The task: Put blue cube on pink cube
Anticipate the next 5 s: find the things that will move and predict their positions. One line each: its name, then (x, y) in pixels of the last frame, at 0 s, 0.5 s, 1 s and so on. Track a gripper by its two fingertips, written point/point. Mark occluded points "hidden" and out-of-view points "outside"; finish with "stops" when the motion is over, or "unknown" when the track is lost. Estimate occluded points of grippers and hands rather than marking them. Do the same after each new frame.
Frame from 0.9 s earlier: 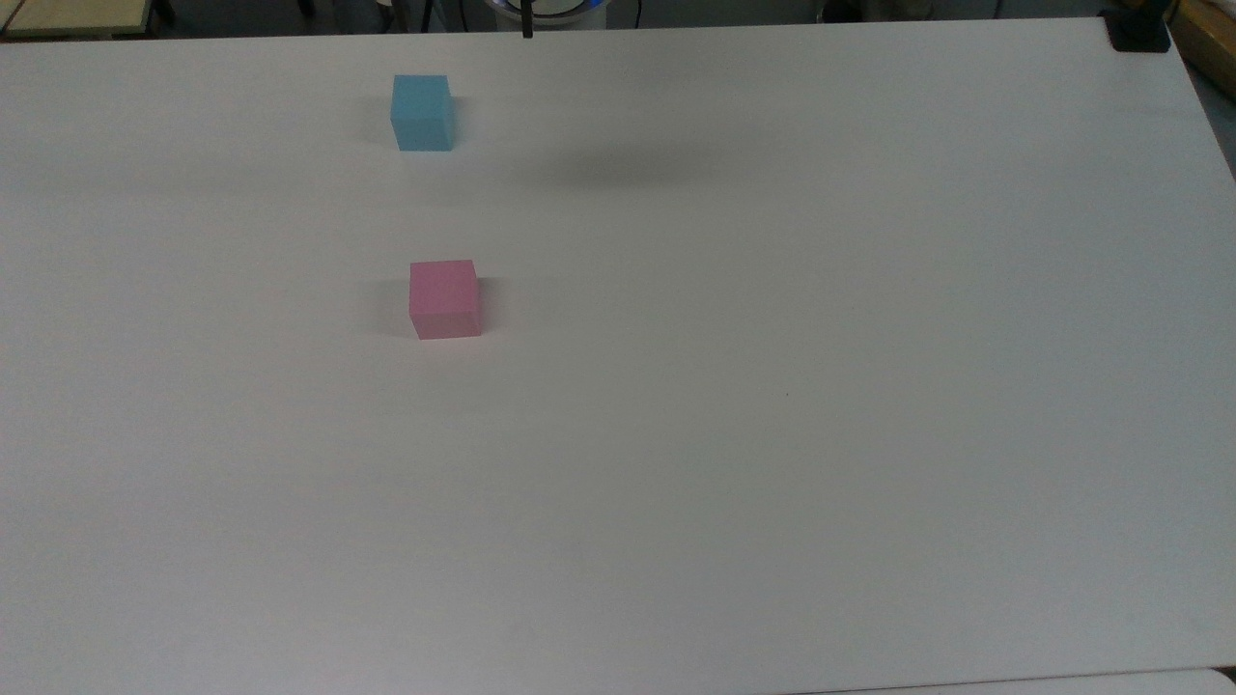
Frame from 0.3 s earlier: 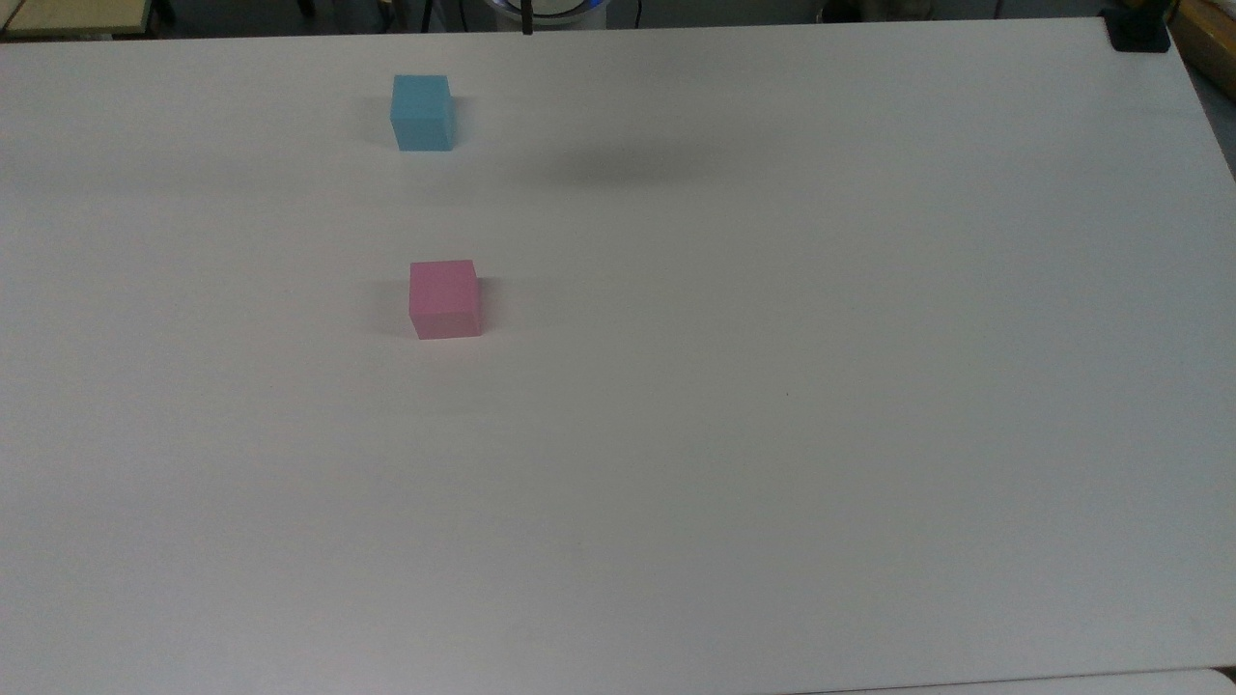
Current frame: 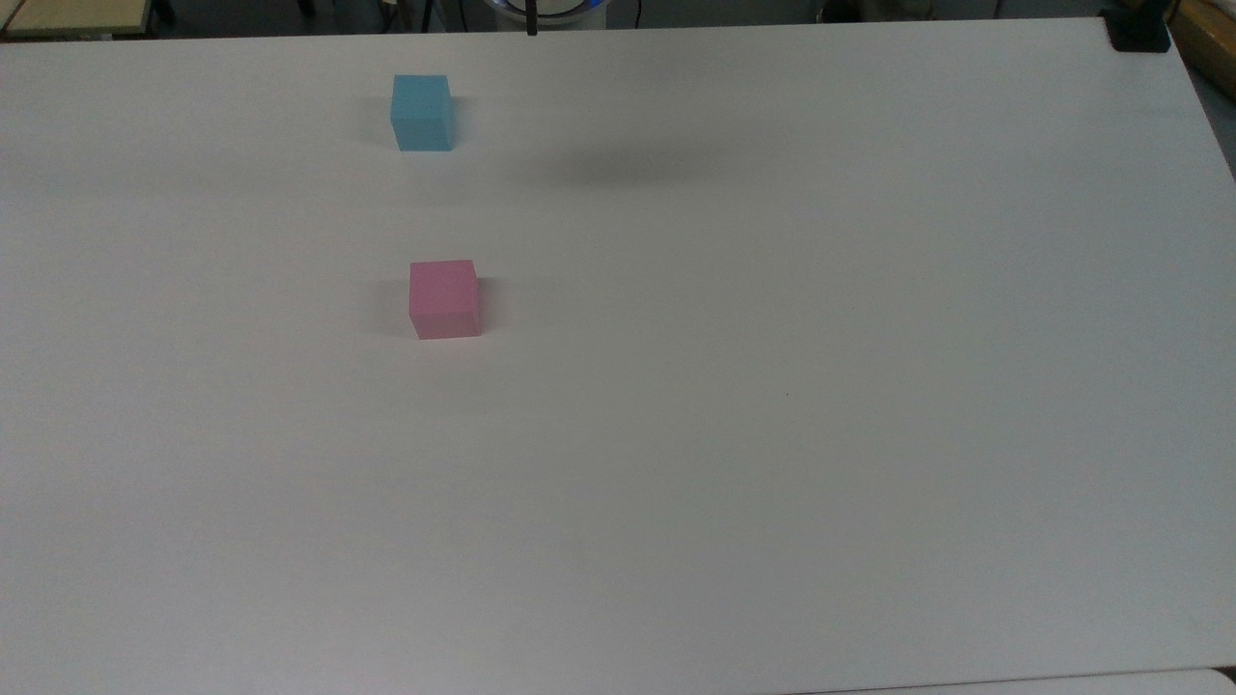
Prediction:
blue cube: (423, 112) (423, 112) (423, 112) (423, 112) (423, 112) (423, 112) (423, 112) (423, 112) (423, 113) (417, 101) (404, 29)
gripper: (414, 25)/(525, 28) (417, 27)/(527, 30) (417, 12)/(527, 15) outside outside (362, 35)/(444, 36) (372, 82)/(449, 82) (387, 118)/(460, 117) (403, 123)/(450, 122) (400, 118)/(447, 117) (382, 38)/(434, 37)

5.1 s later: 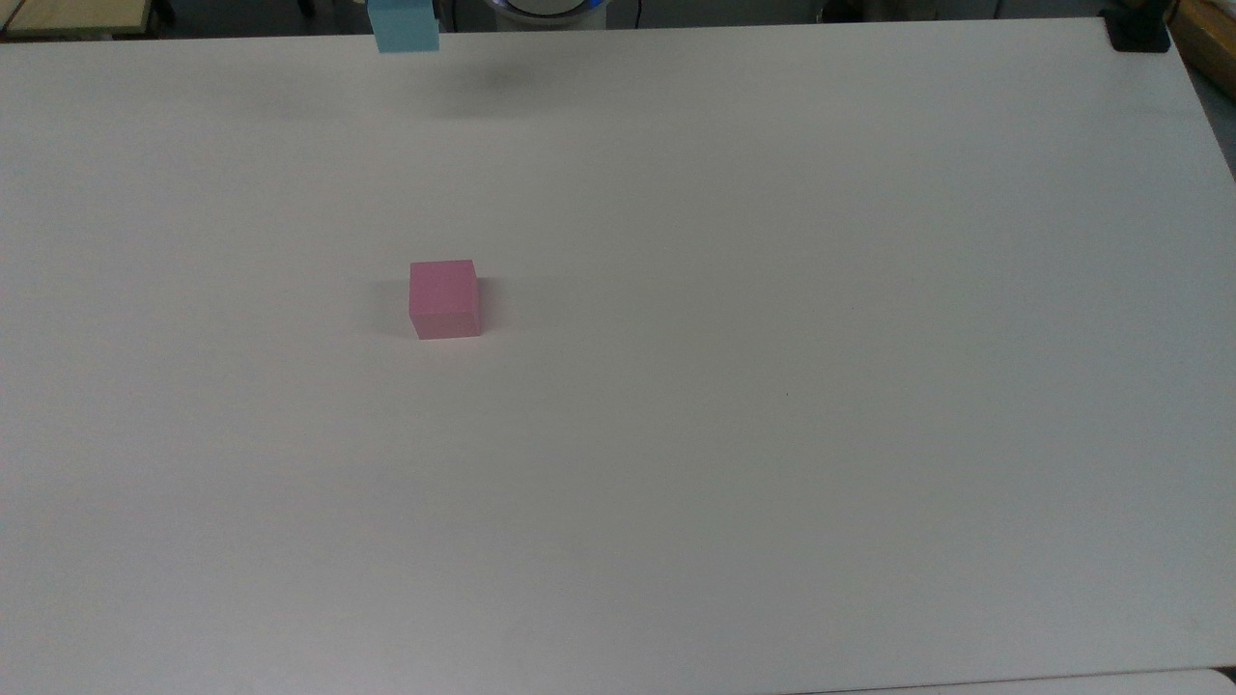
blue cube: (402, 10) hidden (432, 53) (439, 189) (441, 231) (427, 258) (432, 264) stops
gripper: (380, 18)/(434, 16) outside (403, 69)/(468, 64) (414, 196)/(477, 196) (418, 237)/(478, 237) (403, 262)/(460, 262) (407, 268)/(462, 266) (397, 273)/(471, 270) (386, 265)/(475, 262) (366, 189)/(463, 186) (393, 122)/(498, 128)

